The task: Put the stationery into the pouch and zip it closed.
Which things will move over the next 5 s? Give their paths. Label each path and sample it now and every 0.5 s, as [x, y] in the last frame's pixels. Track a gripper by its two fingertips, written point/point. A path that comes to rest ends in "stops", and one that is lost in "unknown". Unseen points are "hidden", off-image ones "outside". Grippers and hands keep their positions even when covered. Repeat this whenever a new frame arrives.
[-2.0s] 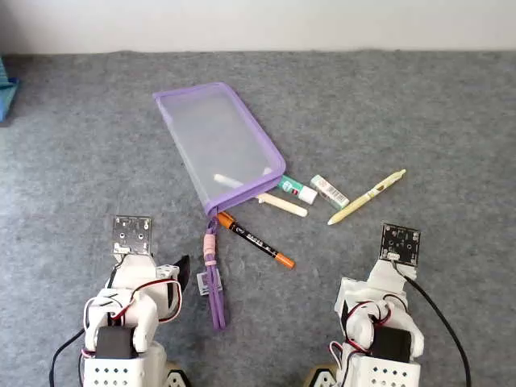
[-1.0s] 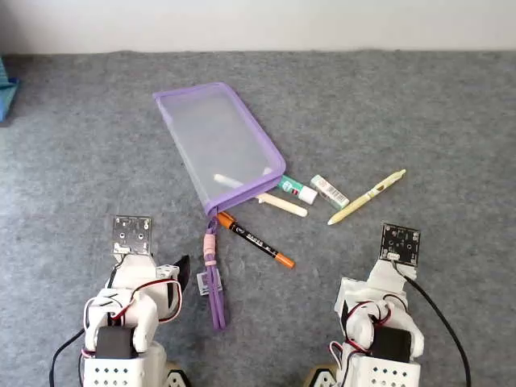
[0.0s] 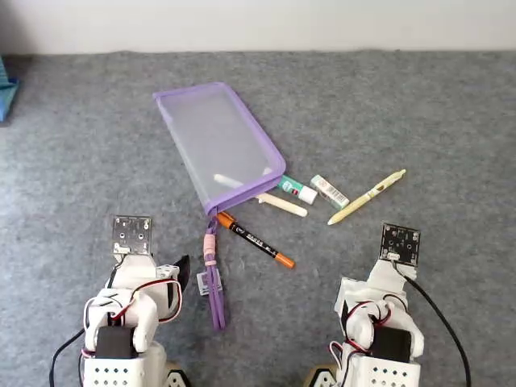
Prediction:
right gripper: [360, 284]/[367, 285] [360, 284]/[367, 285] [360, 284]/[367, 285] [361, 268]/[368, 268] [363, 228]/[370, 227] [352, 214]/[358, 213] [337, 207]/[344, 206] [300, 213]/[309, 210] [254, 222]/[267, 214] [211, 231]/[232, 219] [202, 240]/[222, 229]

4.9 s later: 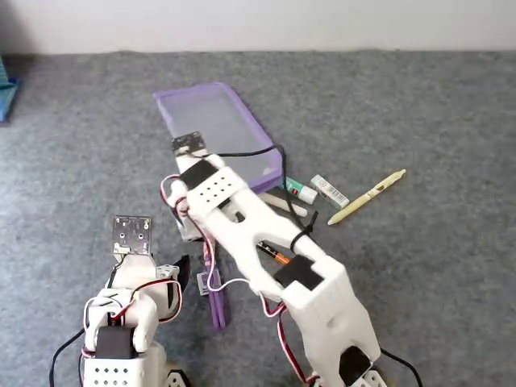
purple mesh zipper pouch: [219, 145] [219, 145] [222, 143] [225, 141] [226, 143] [221, 147] [219, 149] [222, 154] [221, 160] [219, 169] [216, 175]
left gripper: [148, 256]/[188, 256] [148, 256]/[188, 256] [148, 256]/[188, 256] [148, 256]/[188, 256] [148, 256]/[188, 256] [168, 260]/[207, 267] [160, 240]/[200, 245] [142, 208]/[183, 208] [147, 196]/[191, 198] [161, 192]/[203, 202] [171, 192]/[210, 206]
right gripper: [201, 239]/[223, 227] [206, 244]/[217, 239] [214, 229]/[225, 224] [223, 213]/[234, 208] [226, 203]/[237, 198] [219, 199]/[230, 194] [215, 194]/[226, 189] [220, 188]/[230, 183] [222, 191]/[232, 186] [217, 199]/[228, 193] [212, 205]/[223, 199]

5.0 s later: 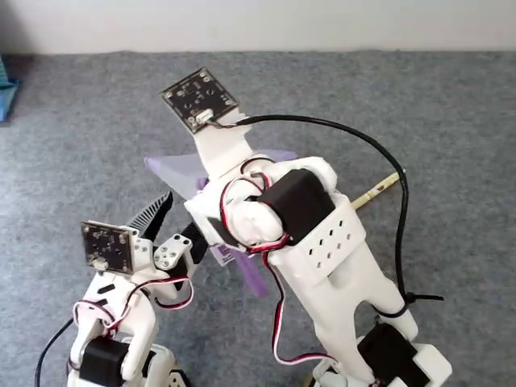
purple mesh zipper pouch: [216, 175] [198, 165] [186, 163] [206, 179] [223, 192] [223, 190] [224, 189] [215, 195] [191, 212] [173, 228] [157, 222]
green and white glue stick: hidden hidden [290, 185] [305, 193] [316, 199] hidden hidden hidden hidden [320, 202] hidden
left gripper: [171, 192]/[210, 206] [155, 189]/[192, 203] [156, 190]/[164, 193] [154, 200]/[162, 201] [153, 207]/[161, 208] [159, 205]/[167, 209] [164, 202]/[173, 209] [158, 209]/[168, 218] [138, 231]/[146, 237] [114, 245]/[123, 250] [99, 235]/[108, 237]
right gripper: [212, 205]/[223, 199] [205, 210]/[215, 204] [217, 225]/[227, 219] [250, 241]/[259, 235] [275, 252]/[284, 245] [273, 242]/[282, 234] [270, 231]/[280, 223] [263, 222]/[274, 213] [250, 214]/[265, 204] [264, 210]/[287, 209] [282, 201]/[305, 196]

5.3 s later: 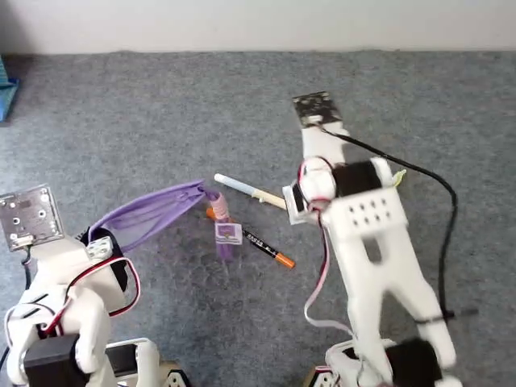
purple mesh zipper pouch: [148, 218] [149, 218] [149, 219] [149, 218] [149, 218] [149, 213] [149, 208] [149, 206] [149, 206] stops
cream pen with pale blue cap: [260, 195] [260, 195] hidden hidden [263, 153] [257, 167] [249, 184] [189, 169] [145, 149] [160, 180] hidden
left gripper: [89, 229]/[98, 230] [89, 230]/[98, 231] [89, 231]/[98, 231] [89, 230]/[98, 231] [89, 230]/[98, 231] [93, 225]/[102, 226] [98, 220]/[108, 221] stops
right gripper: [292, 195]/[315, 188] [261, 184]/[283, 172] [243, 193]/[262, 179] [246, 178]/[261, 167] [253, 155]/[263, 149] [248, 164]/[260, 159] [240, 180]/[256, 175] [179, 165]/[198, 160] [134, 149]/[152, 140] [152, 177]/[171, 162] [203, 186]/[221, 172]

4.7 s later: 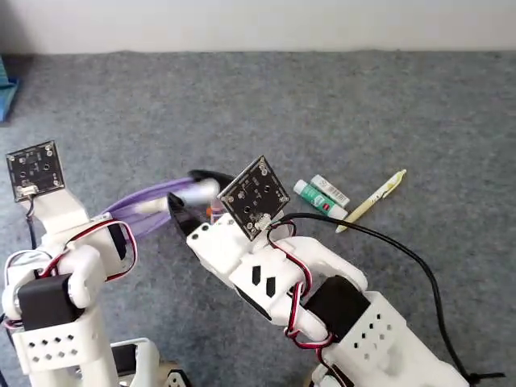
yellow click pen: [372, 201] [372, 201] [372, 201] [372, 201] [372, 201] [372, 201] [367, 190] [358, 189] [309, 197] [219, 186] [163, 139]
right gripper: [170, 194]/[191, 173] [225, 180]/[241, 171] [283, 183]/[298, 179] [338, 182]/[356, 181] [356, 181]/[387, 185] [368, 182]/[391, 190] [371, 170]/[385, 175] [362, 164]/[374, 168] [304, 166]/[319, 166] [206, 155]/[226, 151] [151, 110]/[173, 106]

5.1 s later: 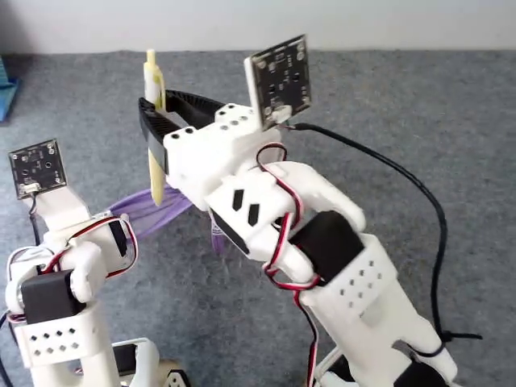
yellow click pen: [154, 127] [158, 159] [161, 191] [139, 219] [140, 215] [145, 210] stops
green and white glue stick: hidden hidden hidden [314, 202] hidden hidden hidden [314, 202] [317, 201] [314, 196] [322, 194]
right gripper: [143, 100]/[164, 95] [146, 144]/[167, 135] [150, 188]/[169, 176] [156, 219]/[190, 185] [261, 186]/[283, 178] [286, 190]/[310, 181] [297, 195]/[324, 179] [303, 199]/[332, 180] [306, 200]/[331, 184] [301, 191]/[326, 178] [308, 193]/[336, 180]

